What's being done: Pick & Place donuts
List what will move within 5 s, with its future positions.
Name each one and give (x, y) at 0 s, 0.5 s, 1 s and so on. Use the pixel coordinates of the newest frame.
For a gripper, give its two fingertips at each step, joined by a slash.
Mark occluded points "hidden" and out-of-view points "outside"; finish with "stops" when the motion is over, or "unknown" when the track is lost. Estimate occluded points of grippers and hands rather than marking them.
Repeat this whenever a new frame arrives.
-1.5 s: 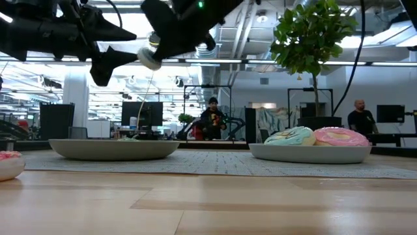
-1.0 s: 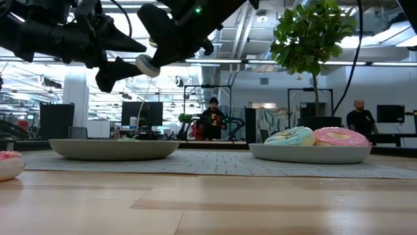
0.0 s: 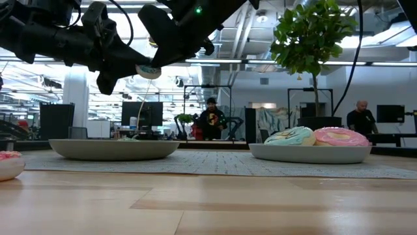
small blue frosted donut: (149, 70) (148, 73) (147, 76) (146, 80) (144, 84) (143, 83) (138, 84) (136, 93) (152, 105) (151, 125) (153, 127)
robot's left gripper: (150, 68)/(150, 61) (149, 67)/(150, 65) (148, 74)/(148, 72) (146, 80)/(146, 78) (145, 82)/(145, 80) (146, 79)/(146, 77) (137, 82)/(137, 79) (140, 87)/(140, 85) (156, 102)/(156, 100) (156, 120)/(157, 119) (157, 124)/(158, 123)
robot's right gripper: (153, 65)/(154, 65) (152, 66)/(157, 66) (156, 72)/(162, 71) (189, 82)/(193, 79) (210, 72)/(215, 69) (245, 65)/(249, 64) (266, 68)/(269, 68) (267, 70)/(271, 70) (267, 70)/(271, 70) (267, 68)/(270, 68) (266, 66)/(269, 66)

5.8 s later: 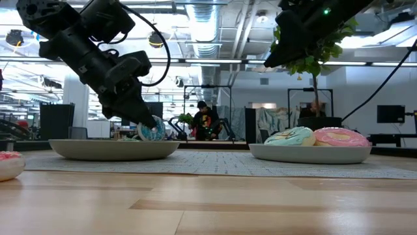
small blue frosted donut: (151, 129) (150, 130) (150, 131) (153, 134) (153, 137) (152, 140) (150, 142) (150, 142) (150, 142) (150, 143) hidden
robot's left gripper: (154, 126)/(156, 125) (153, 128)/(155, 126) (152, 127)/(154, 125) (153, 139)/(155, 138) (154, 138)/(156, 137) (153, 138)/(156, 137) (151, 141)/(154, 140) (150, 141)/(154, 140) (149, 141)/(155, 140) (150, 141)/(154, 141) (153, 137)/(154, 141)

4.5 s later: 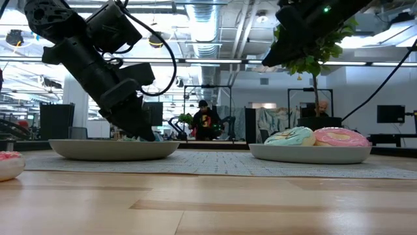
robot's left gripper: (150, 141)/(154, 141) (153, 137)/(154, 141) (146, 128)/(145, 130) (131, 126)/(129, 130) (88, 123)/(78, 119) (41, 117)/(21, 97) (44, 110)/(27, 84) (51, 109)/(37, 86) stops
robot's right gripper: (264, 65)/(267, 66) (263, 64)/(266, 65) (267, 69)/(270, 69) (284, 84)/(287, 83) (304, 85)/(306, 85) (306, 83)/(309, 83) (313, 80)/(315, 79) (333, 61)/(334, 62) (326, 64)/(326, 64) (316, 50)/(316, 50) (318, 36)/(318, 36)

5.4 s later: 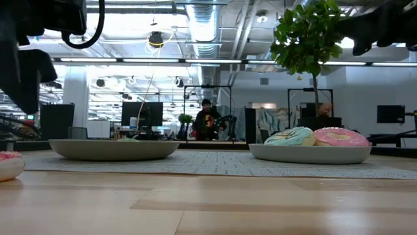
robot's left gripper: (36, 111)/(16, 85) (0, 139)/outside (3, 165)/outside outside outside outside outside (6, 152)/outside (3, 153)/outside outside outside
robot's right gripper: (333, 27)/(333, 27) (342, 32)/(342, 32) (335, 43)/(335, 43) (335, 45)/(335, 45) stops

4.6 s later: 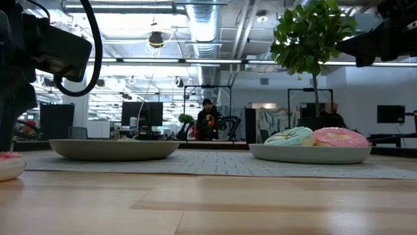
small pink sprinkled donut: (2, 166) (3, 164) (7, 149) (37, 110) (94, 112) (93, 133) (97, 144) (97, 143) stops
robot's left gripper: outside outside outside (40, 109)/(39, 106) (104, 113)/(104, 113) (93, 135)/(93, 136) (96, 145)/(97, 146) (96, 144)/(97, 147) (97, 140)/(98, 142) stops

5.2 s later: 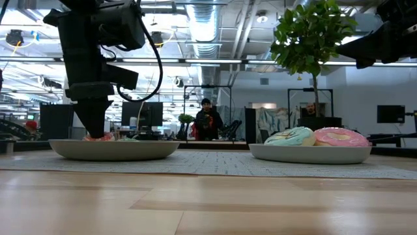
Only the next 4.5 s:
small pink sprinkled donut: (98, 140) (96, 140) (94, 140) (93, 139) (96, 137) (100, 136) (103, 134) (103, 137) (105, 131) (105, 122)
robot's left gripper: (97, 138)/(99, 143) (96, 138)/(97, 142) (98, 139)/(90, 143) (104, 136)/(92, 143) (116, 130)/(104, 136) (114, 130)/(103, 136) (116, 128)/(107, 135) (117, 128)/(107, 135) (114, 131)/(104, 138) (116, 117)/(108, 123)
robot's right gripper: (336, 51)/(336, 51) (336, 51)/(336, 51) (336, 51)/(336, 51) (336, 51)/(336, 51) (336, 51)/(336, 51) (336, 52)/(336, 52) (336, 47)/(336, 47) (318, 44)/(318, 44) (263, 40)/(263, 40) (179, 61)/(179, 61)

